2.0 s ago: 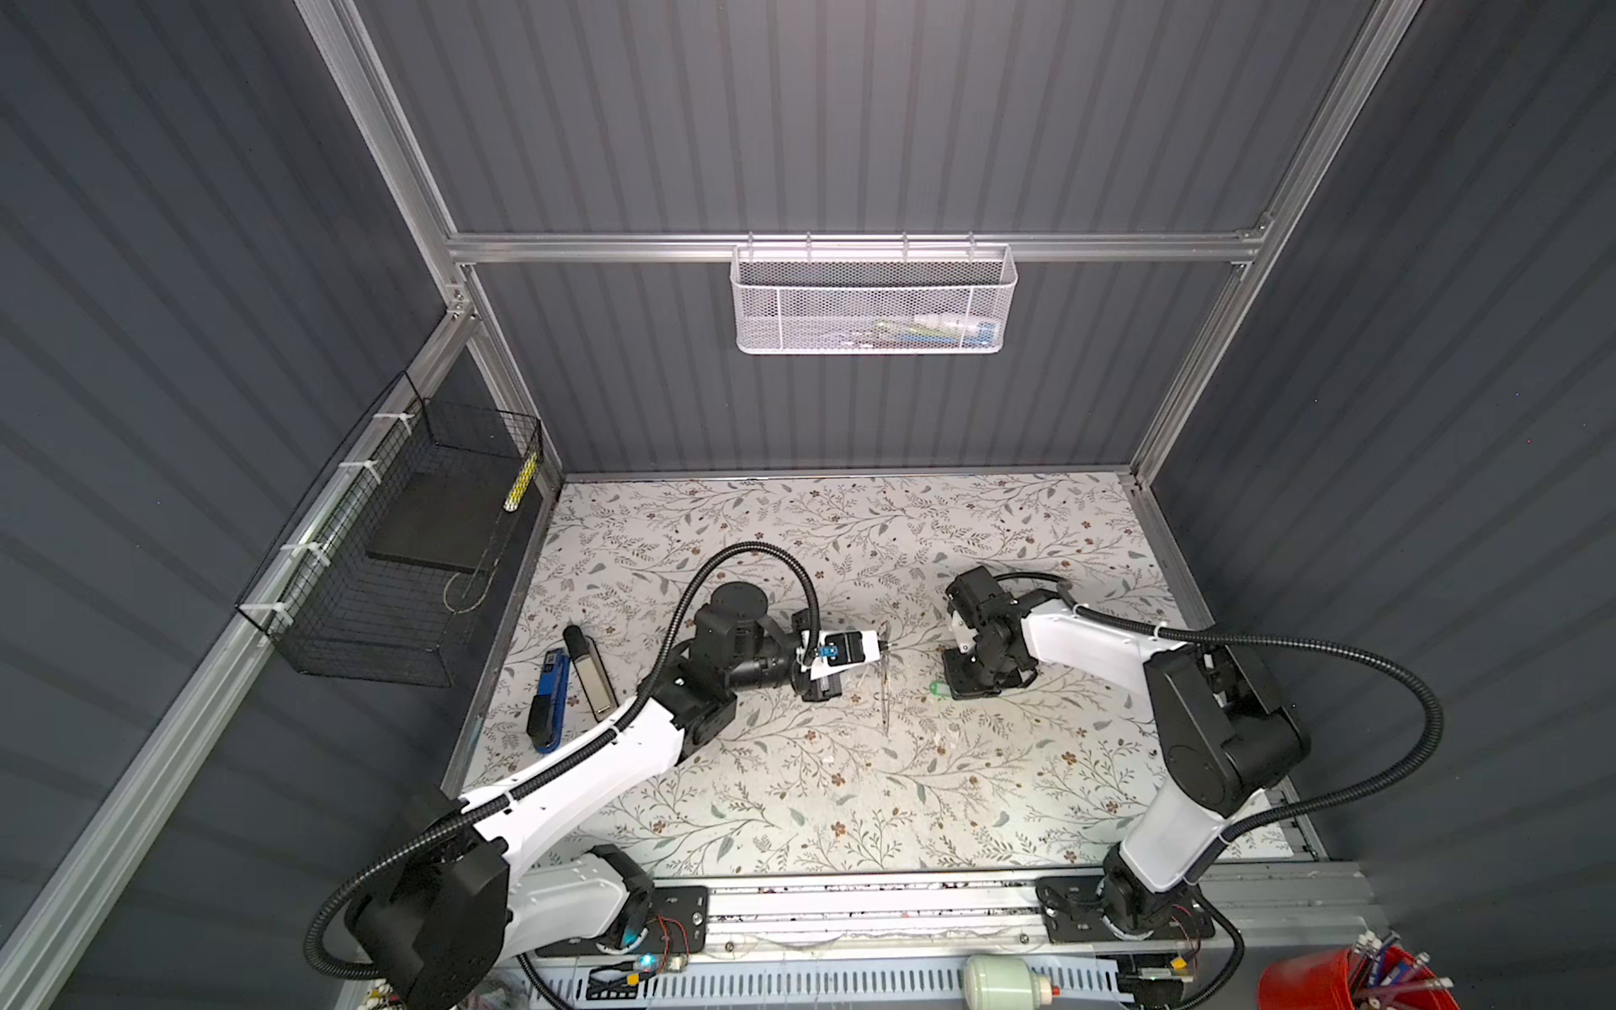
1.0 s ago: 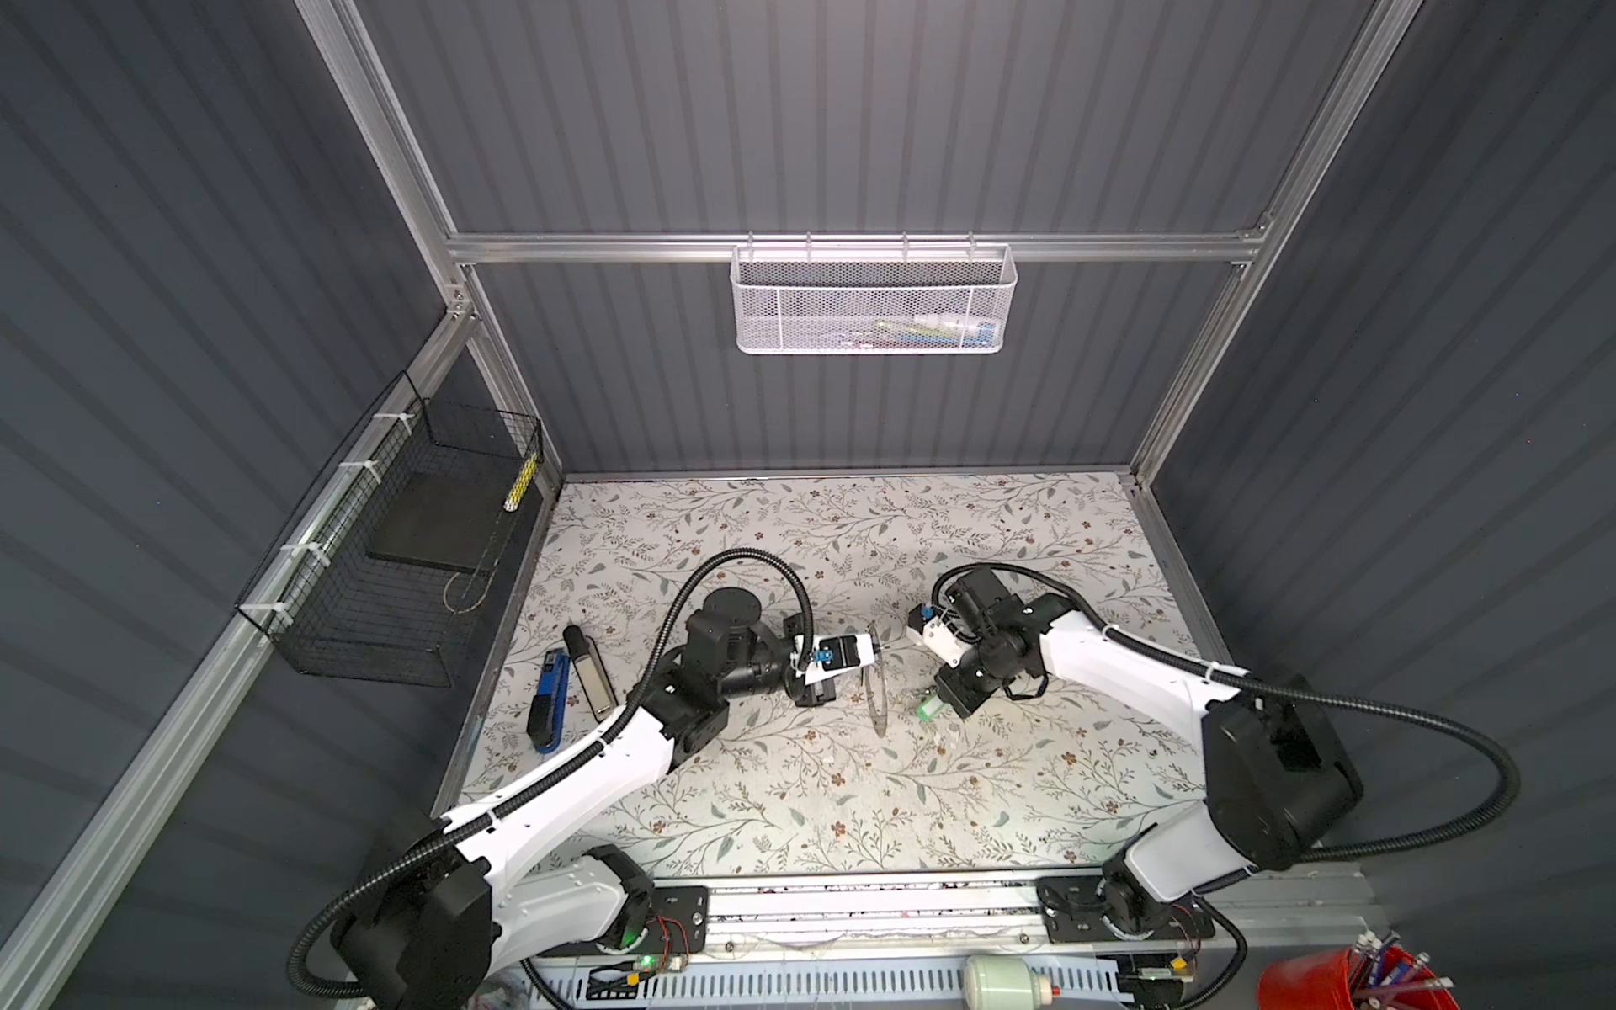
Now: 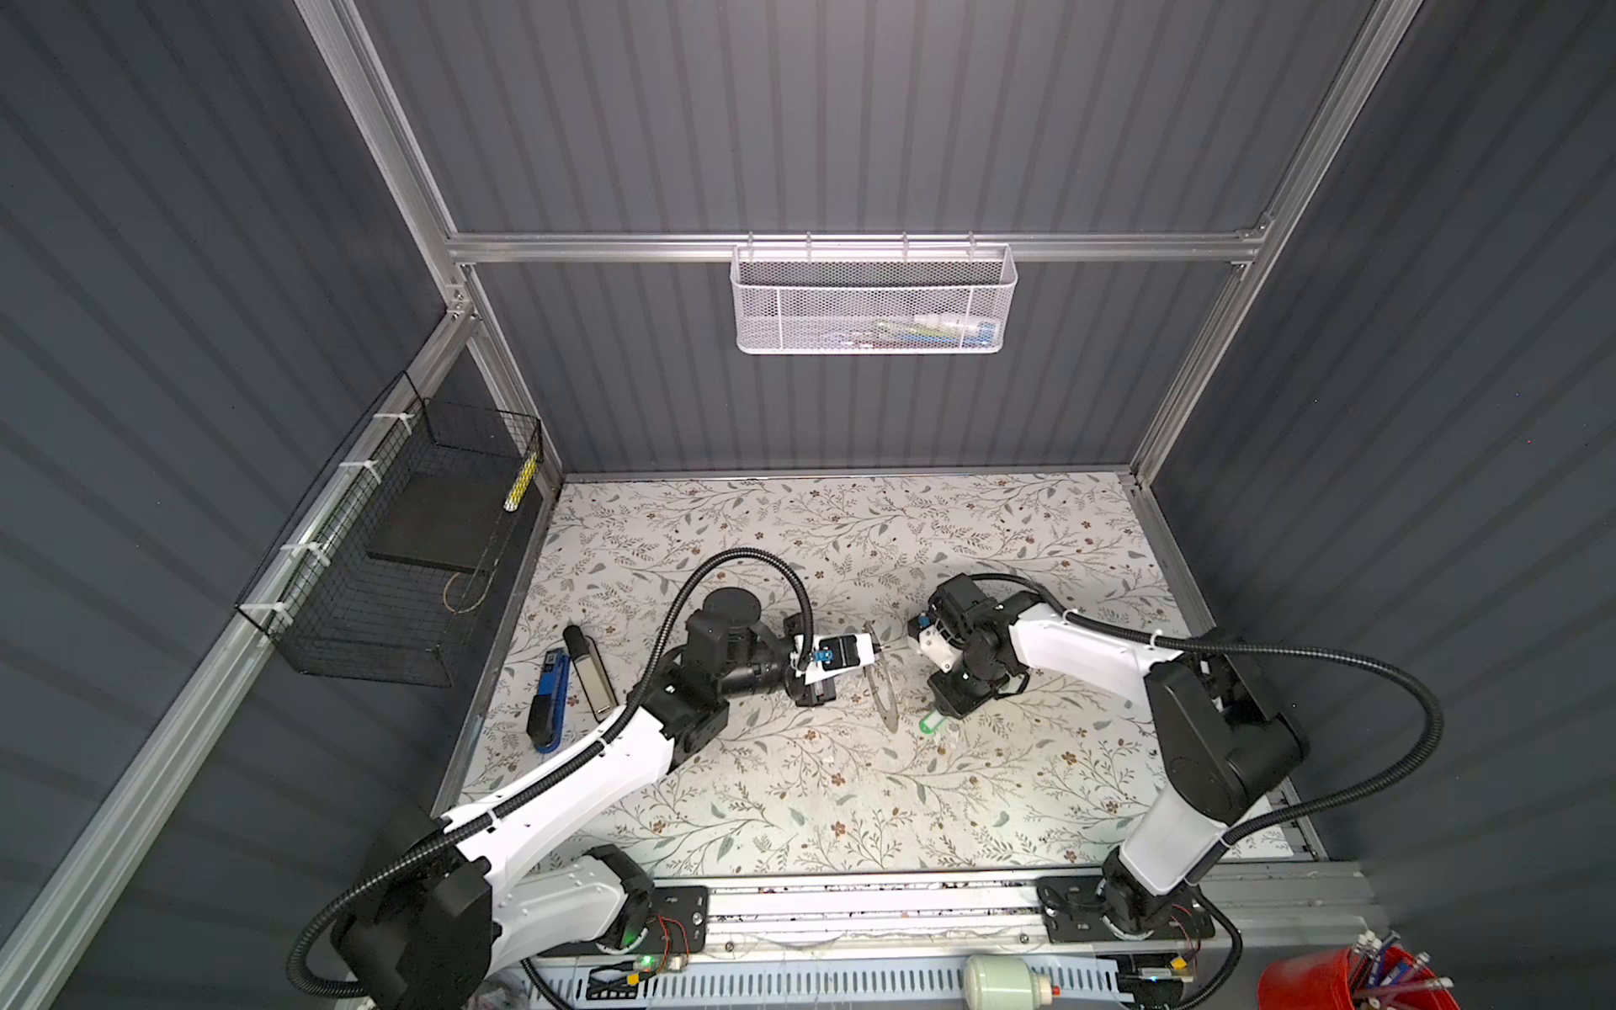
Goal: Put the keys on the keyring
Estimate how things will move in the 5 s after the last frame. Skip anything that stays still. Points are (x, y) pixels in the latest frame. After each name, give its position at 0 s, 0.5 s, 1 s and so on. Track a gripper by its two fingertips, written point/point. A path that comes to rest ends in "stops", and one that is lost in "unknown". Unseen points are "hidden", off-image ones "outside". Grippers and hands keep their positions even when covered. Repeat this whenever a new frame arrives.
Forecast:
green-tagged key: (929, 722) (929, 724) (929, 725) (929, 726) (924, 726) (910, 714) (902, 710) (893, 712) (889, 716) hidden hidden
robot's right gripper: (941, 712)/(953, 703) (938, 704)/(953, 697) (938, 711)/(951, 707) (941, 706)/(950, 703) (941, 709)/(944, 708) (931, 700)/(932, 700) (910, 706)/(910, 706) (906, 704)/(906, 704) (890, 716)/(890, 716) (889, 713)/(889, 713) (896, 688)/(897, 688)

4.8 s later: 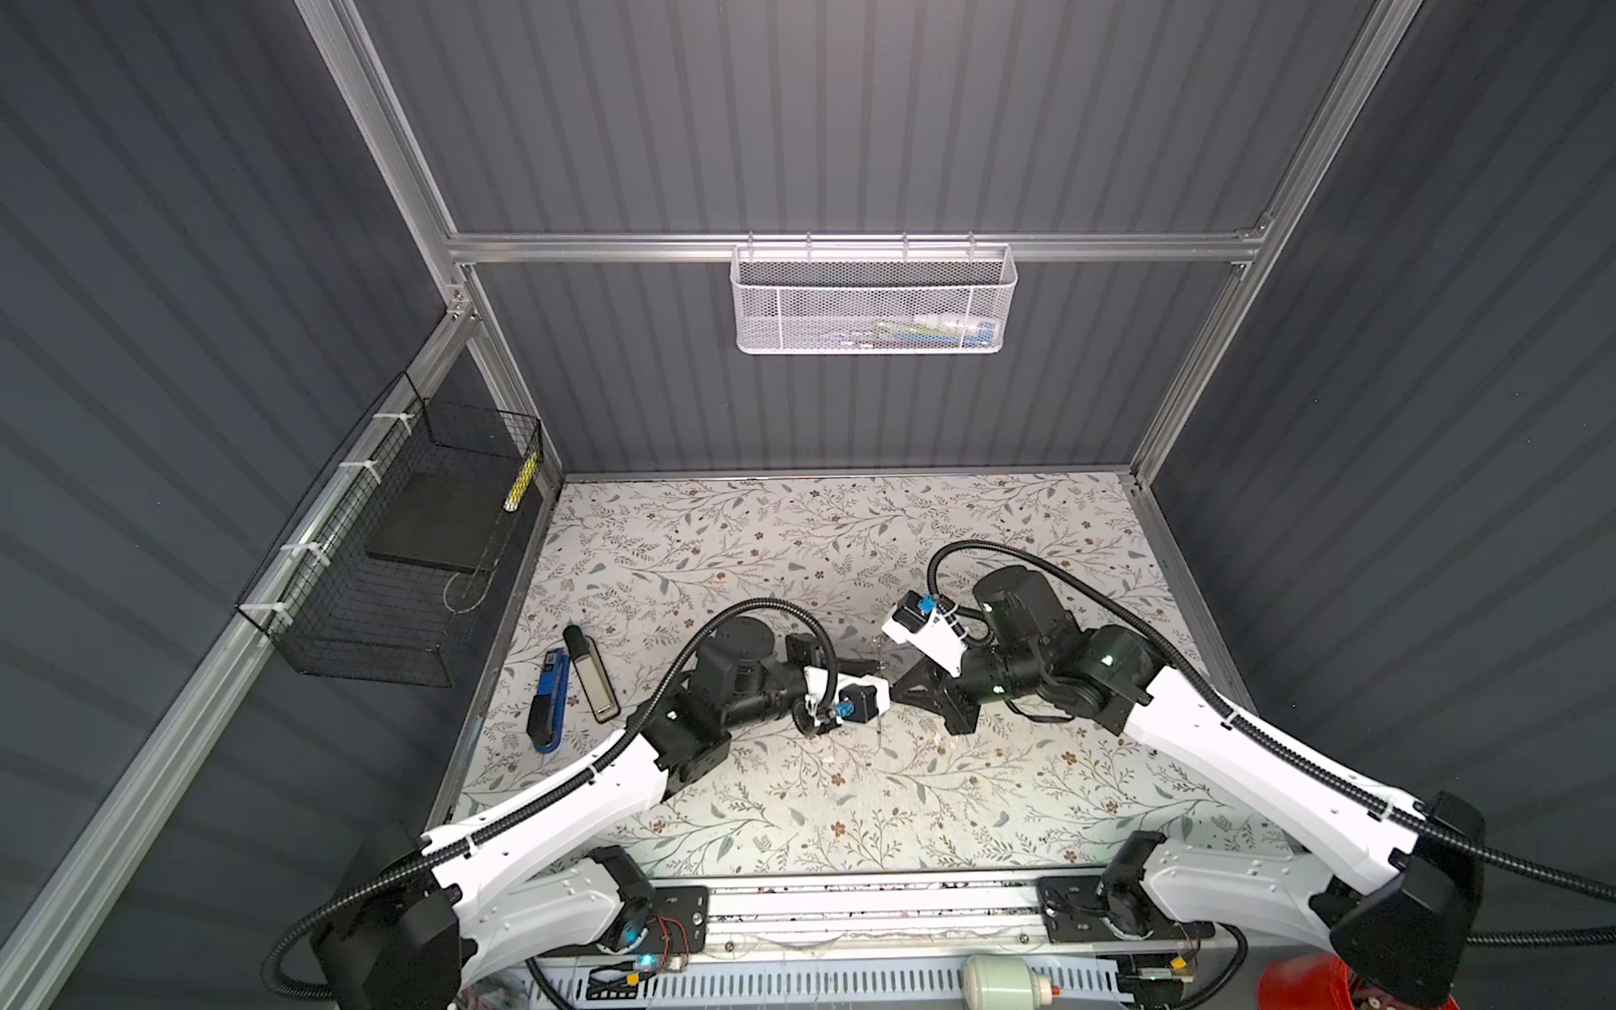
robot's right gripper: (892, 695)/(892, 694) (899, 683)/(899, 682) (896, 672)/(897, 671) stops

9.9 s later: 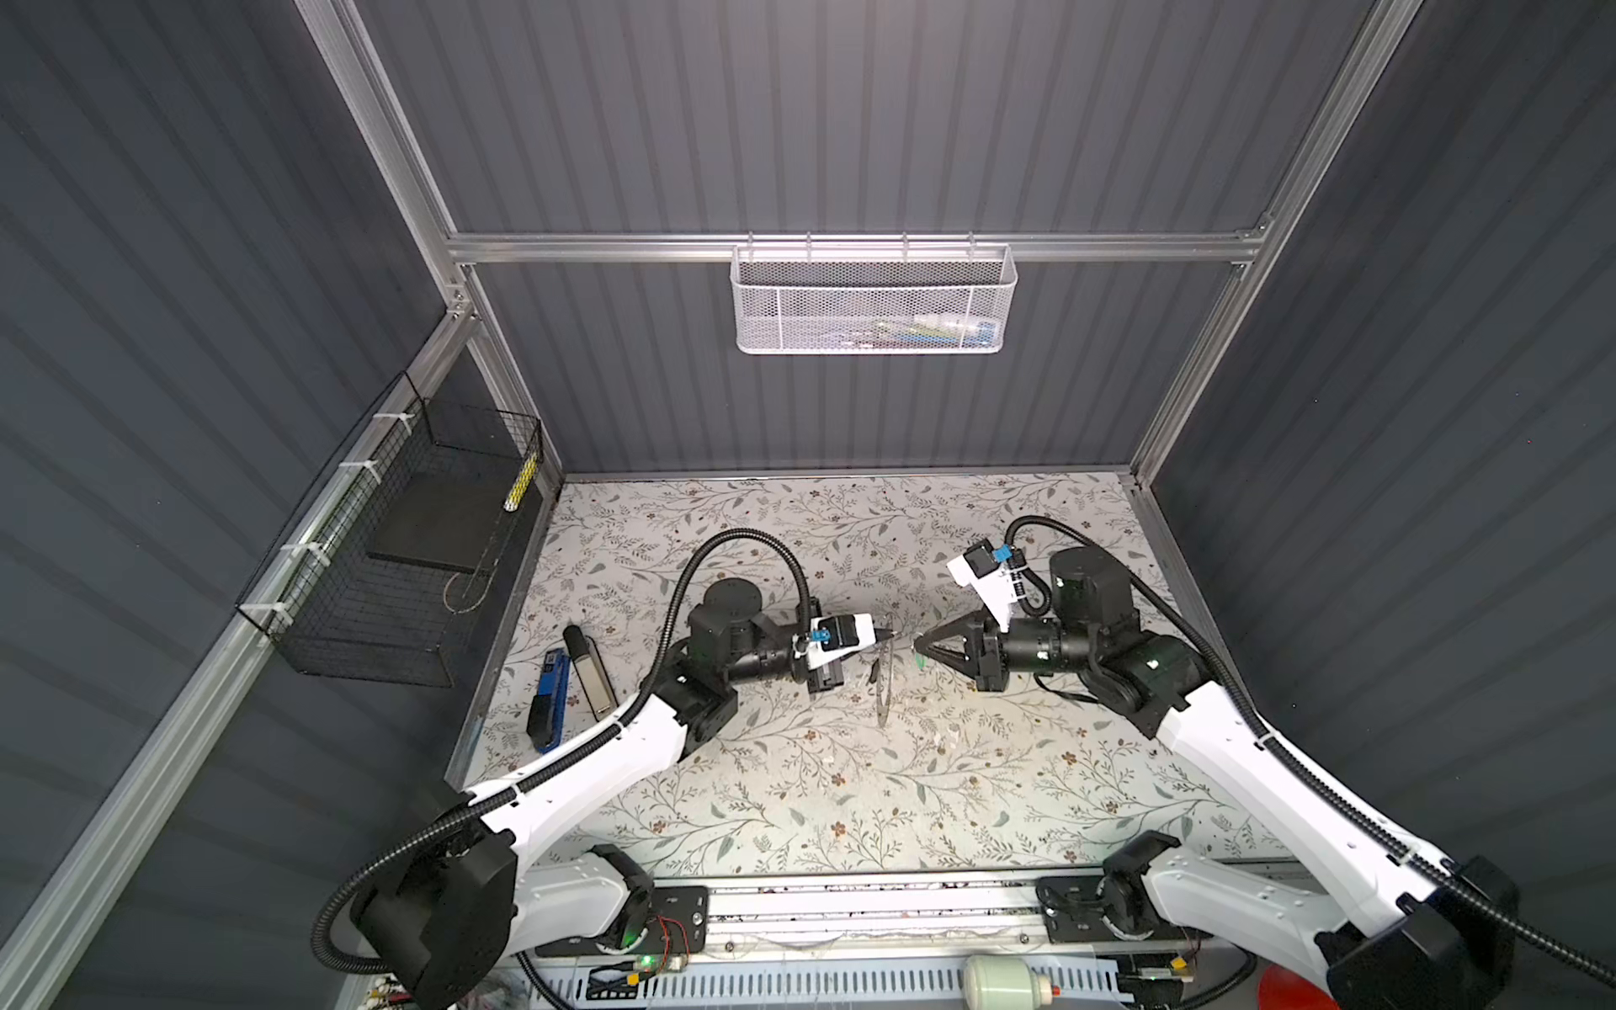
robot's right gripper: (916, 646)/(917, 645) (905, 647)/(905, 647) (905, 640)/(905, 640) (901, 641)/(901, 641) (904, 638)/(904, 638) (908, 636)/(908, 636) (908, 631)/(908, 631) (905, 630)/(905, 630) (907, 636)/(907, 636) (922, 640)/(922, 640) (933, 683)/(933, 683)

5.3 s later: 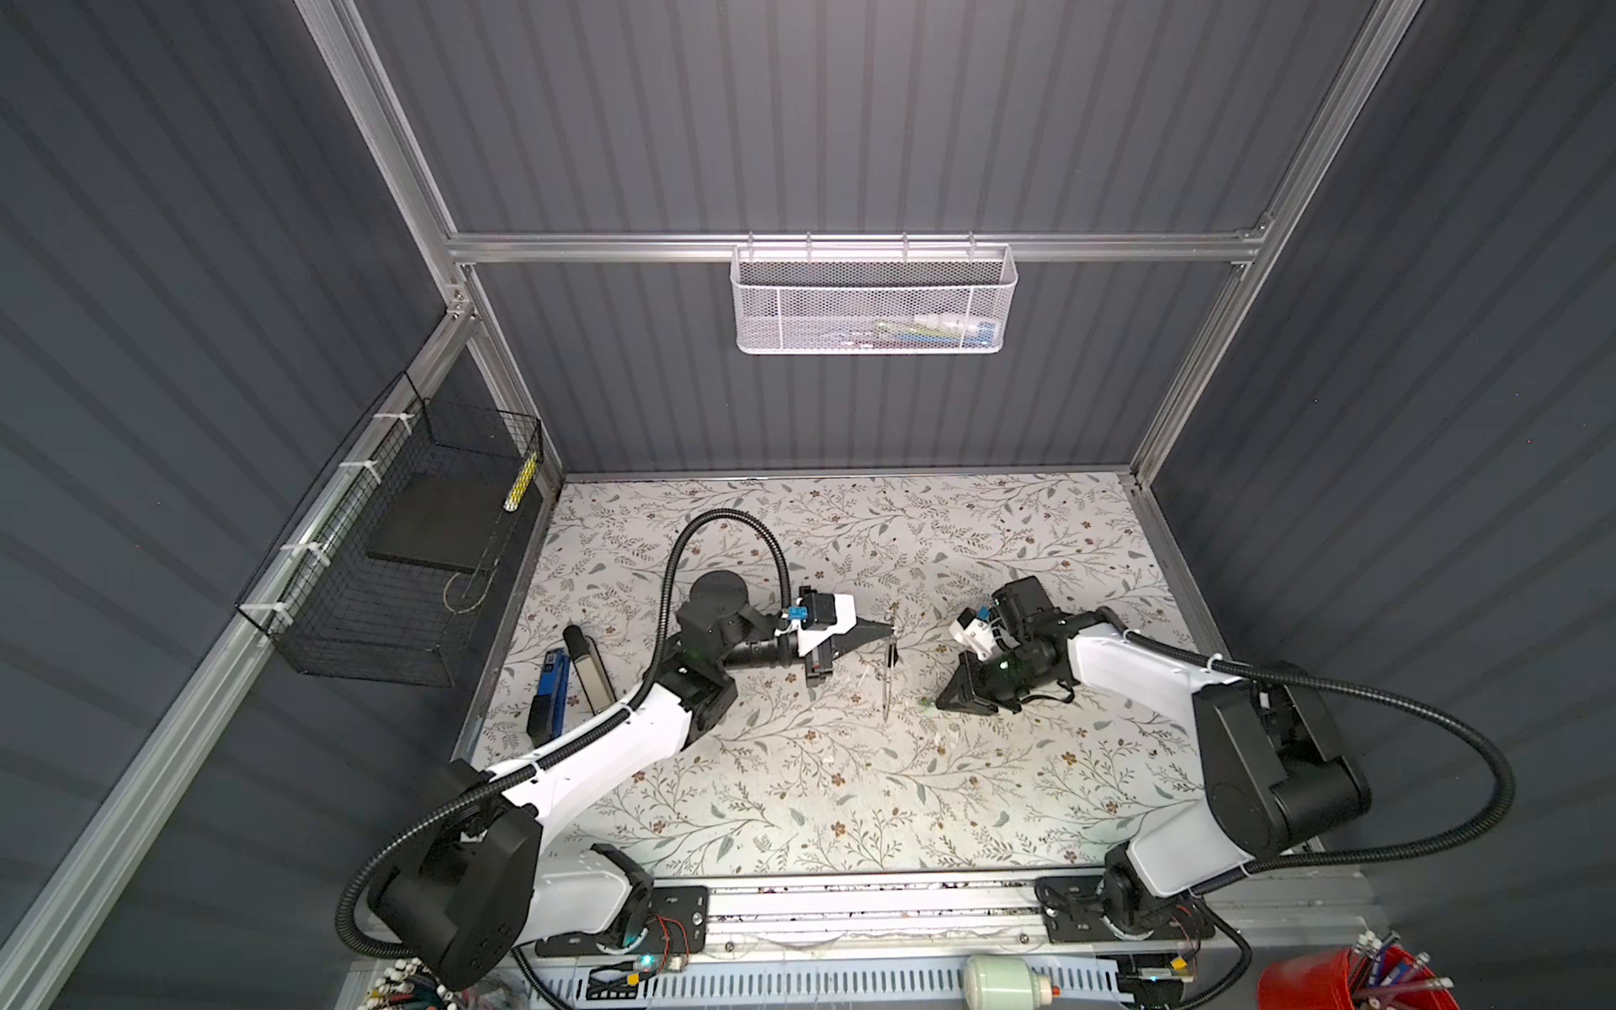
large metal keyring: (886, 669) (891, 672) (894, 679) (894, 679) (894, 680) (899, 684) (896, 689) (891, 692) (901, 696) stops
black-tagged key: (894, 654) (884, 659) (881, 664) (897, 667) (899, 668) stops
robot's left gripper: (891, 628)/(891, 629) (891, 629)/(892, 630) (897, 632)/(897, 632) (899, 634)/(899, 634) (899, 635)/(899, 636) (900, 631)/(900, 636) (900, 643)/(900, 654) (899, 645)/(898, 659) (906, 644)/(905, 660) stops
robot's right gripper: (939, 707)/(940, 707) (933, 669)/(951, 659) (916, 652)/(922, 634) (906, 652)/(910, 631) (904, 644)/(905, 637) (906, 643)/(906, 643) (914, 658)/(914, 658) stops

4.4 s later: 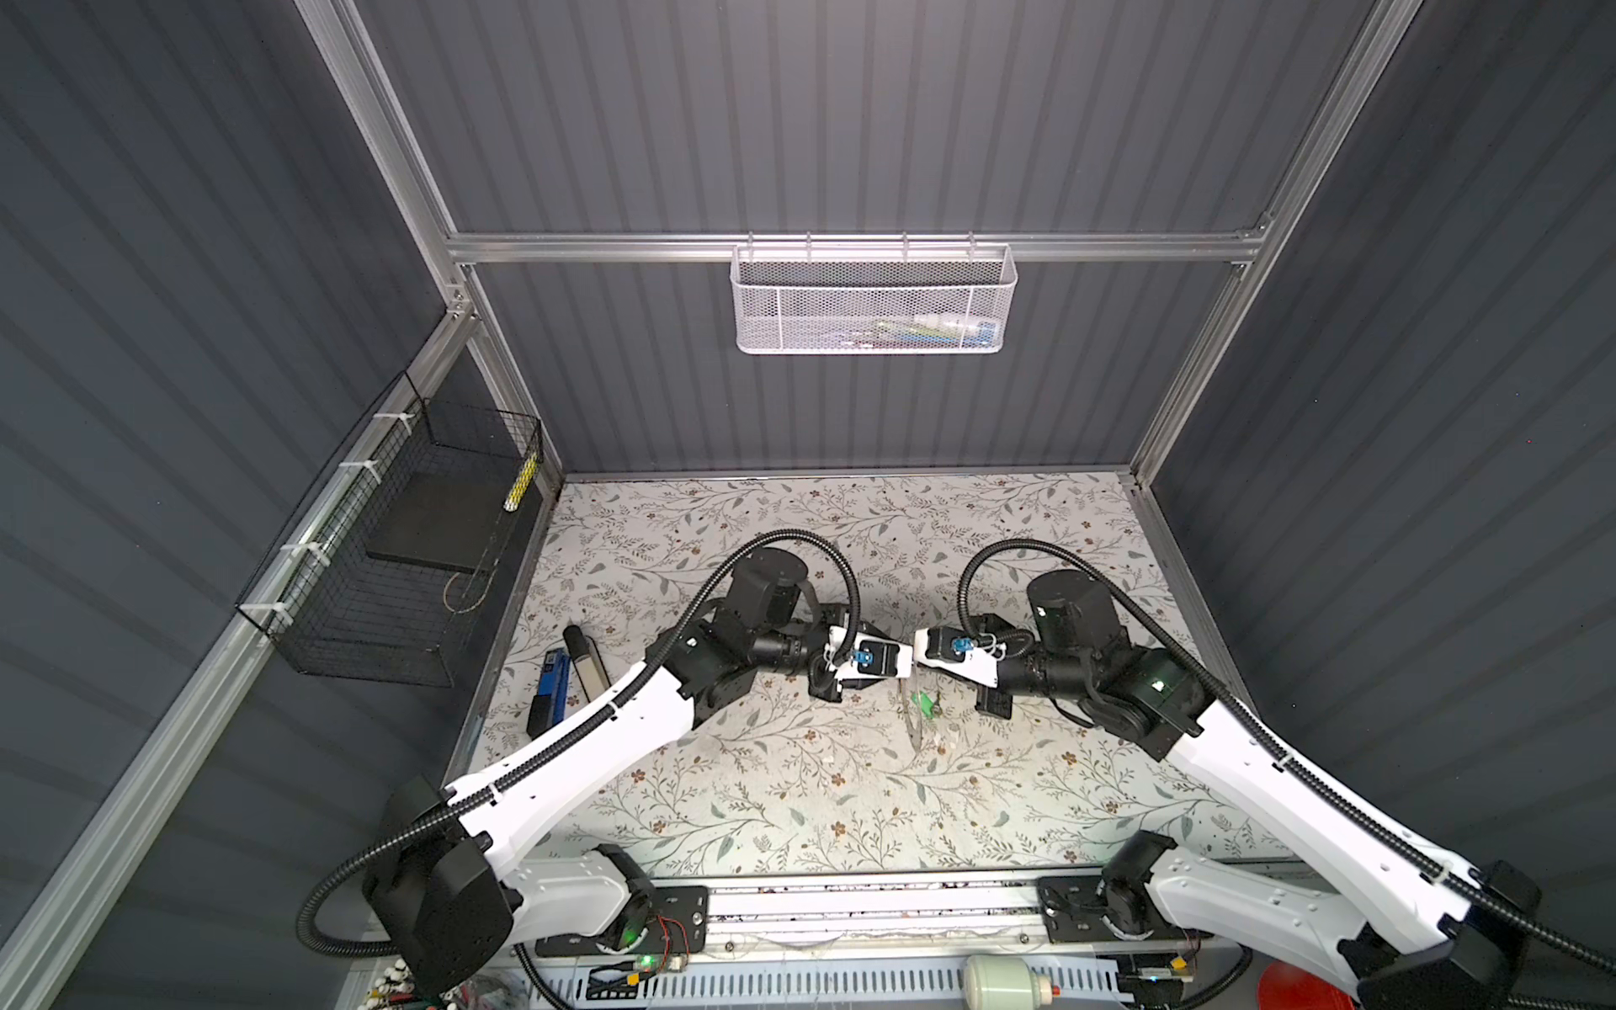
large metal keyring: (909, 699) (906, 696) (902, 693) (909, 699) (914, 704) (911, 704) (895, 691) (860, 668) (838, 659) (846, 669) (858, 686)
black-tagged key: (904, 682) (902, 681) (899, 679) hidden hidden hidden hidden (882, 677) (848, 668) stops
robot's left gripper: (906, 649)/(904, 671) (911, 653)/(910, 666) (916, 656)/(916, 660) (911, 666)/(911, 667) (921, 662)/(921, 662) (932, 675)/(932, 675) (923, 664)/(923, 665) (853, 638)/(853, 639) (834, 627)/(834, 628) (834, 632)/(834, 633) (844, 643)/(844, 643)
robot's right gripper: (920, 664)/(920, 663) (921, 663)/(921, 662) (922, 662)/(922, 661) (935, 675)/(942, 647) (950, 681)/(961, 651) (950, 676)/(959, 651) (949, 672)/(963, 649) (944, 693)/(961, 687) (928, 709)/(948, 706) (925, 720)/(945, 717) (927, 700)/(943, 696)

